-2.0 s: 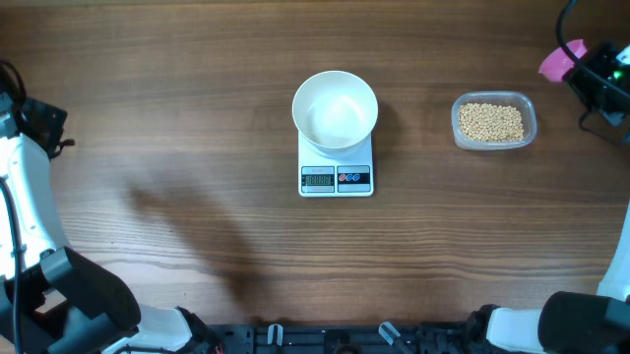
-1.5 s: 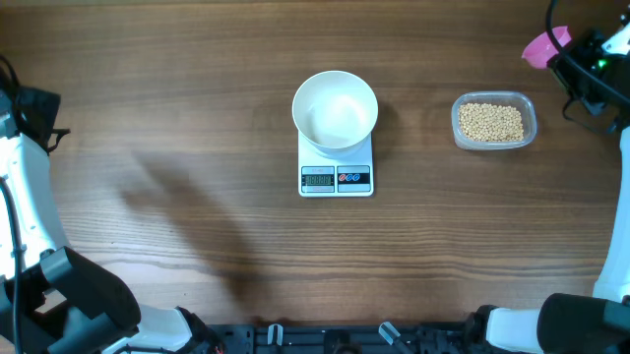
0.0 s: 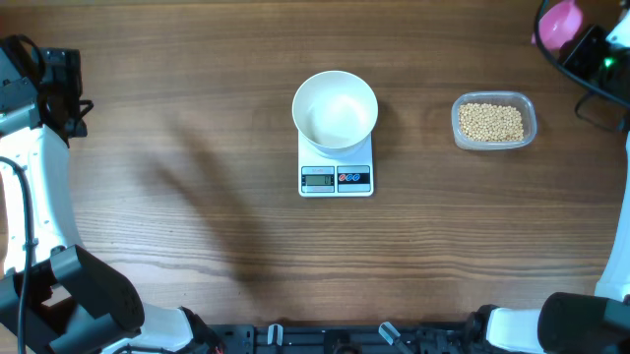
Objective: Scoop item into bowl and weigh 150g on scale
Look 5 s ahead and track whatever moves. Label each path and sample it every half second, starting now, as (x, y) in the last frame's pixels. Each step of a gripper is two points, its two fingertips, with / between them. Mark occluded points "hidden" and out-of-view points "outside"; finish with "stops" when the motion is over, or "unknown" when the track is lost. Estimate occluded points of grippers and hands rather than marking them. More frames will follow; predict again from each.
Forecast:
pink scoop: (559, 27) (550, 50) (541, 74) (536, 90) (537, 93) (537, 93) (537, 94) (537, 94) (534, 97) (529, 102) (523, 100)
robot's left gripper: (74, 111)/(69, 58) (156, 102)/(182, 62) (213, 114)/(252, 88) (233, 124)/(277, 112) (254, 169)/(301, 172) (254, 190)/(301, 199) (260, 185)/(307, 195) (255, 183)/(302, 192) (254, 182)/(301, 191) (259, 182)/(306, 184) (255, 180)/(300, 180)
robot's right gripper: (565, 49)/(566, 49) (551, 67)/(552, 67) (543, 89)/(544, 89) (550, 103)/(551, 103) (551, 104)/(552, 104) (552, 104)/(552, 104) (551, 105)/(552, 105) (551, 105)/(552, 105) (551, 105)/(551, 105) (543, 110)/(544, 110) (544, 109)/(544, 109)

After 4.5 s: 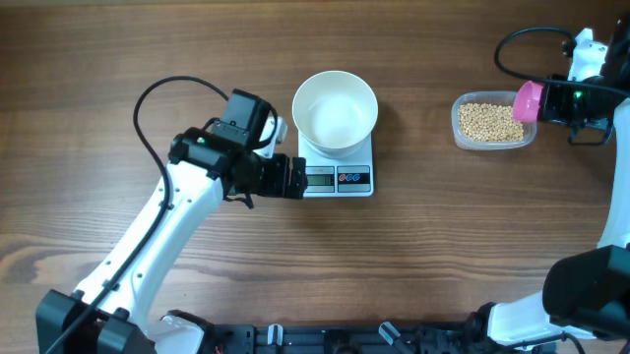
pink scoop: (529, 102) (523, 100) (518, 98) (513, 100) (507, 108) (502, 114) (497, 117) (493, 119) stops
robot's right gripper: (543, 110)/(544, 110) (544, 109)/(544, 109) (547, 103)/(547, 103) (523, 105)/(523, 105) (519, 115)/(519, 115) (512, 117)/(513, 117) (504, 127)/(505, 127) (494, 134)/(494, 134) (498, 136)/(498, 136) (499, 147)/(500, 147) (496, 146)/(496, 146)

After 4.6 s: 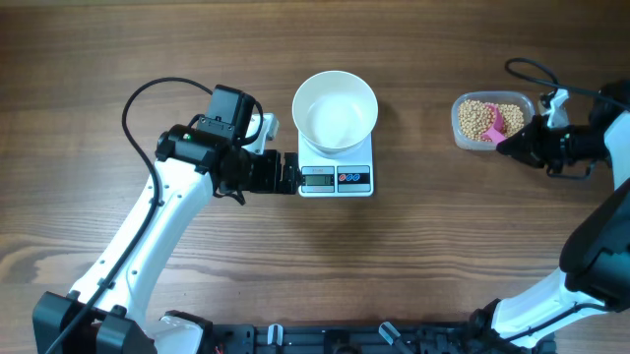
pink scoop: (491, 123) (490, 123) (491, 123) (497, 123) (504, 121) (500, 116) (496, 116) (490, 116) (466, 100) (438, 79) (404, 65)
robot's right gripper: (499, 148)/(499, 148) (496, 145)/(496, 146) (500, 143)/(500, 144) (507, 144)/(507, 144) (519, 145)/(519, 145) (517, 142)/(517, 142) (516, 144)/(516, 144) (512, 146)/(512, 146) (498, 140)/(498, 140) (481, 114)/(481, 114) (428, 88)/(428, 88)

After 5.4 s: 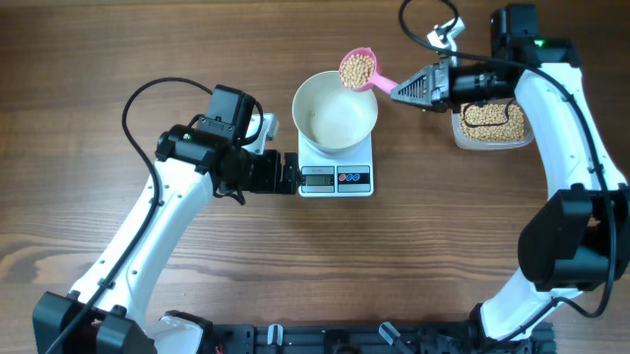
pink scoop: (362, 72) (363, 85) (360, 90) (345, 97) hidden hidden hidden (483, 60) (527, 83) (519, 101) (510, 109)
robot's right gripper: (393, 96)/(393, 96) (388, 105)/(388, 105) (381, 110)/(381, 110) (366, 116)/(367, 115) (370, 104)/(370, 104) (364, 104)/(364, 104) (366, 108)/(366, 108) (502, 96)/(503, 96) (527, 121)/(528, 121) (518, 127)/(518, 127) (519, 131)/(520, 131)

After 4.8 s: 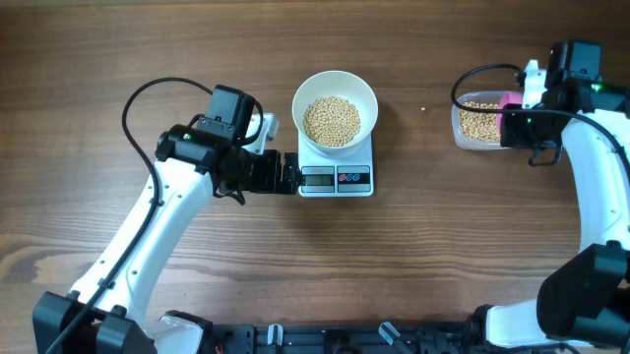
pink scoop: (511, 109) (508, 109) (493, 113) (489, 116) (490, 122) (490, 124) (486, 121) (499, 119) (506, 119) stops
robot's right gripper: (514, 134)/(515, 134) (511, 138)/(511, 138) (488, 137)/(489, 137) (480, 144)/(481, 144) (492, 146)/(493, 146) (494, 152)/(494, 153) (491, 145)/(491, 145) (507, 145)/(507, 145) (509, 146)/(509, 146) (520, 148)/(520, 149) (524, 153)/(524, 153)

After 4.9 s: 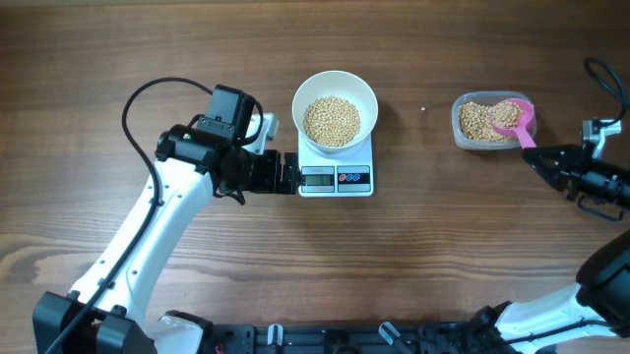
pink scoop: (513, 118) (493, 107) (468, 97) (404, 87) (358, 95) (348, 81) (350, 70) (352, 76) (345, 75) (347, 78) (456, 72)
robot's right gripper: (524, 153)/(524, 153) (523, 149)/(523, 149) (483, 136)/(483, 137) (422, 118)/(422, 118) (385, 123)/(385, 123) (360, 117)/(360, 116) (367, 112)/(368, 112) (374, 112)/(375, 111) (371, 112)/(371, 112) (366, 116)/(366, 115) (477, 100)/(477, 100)

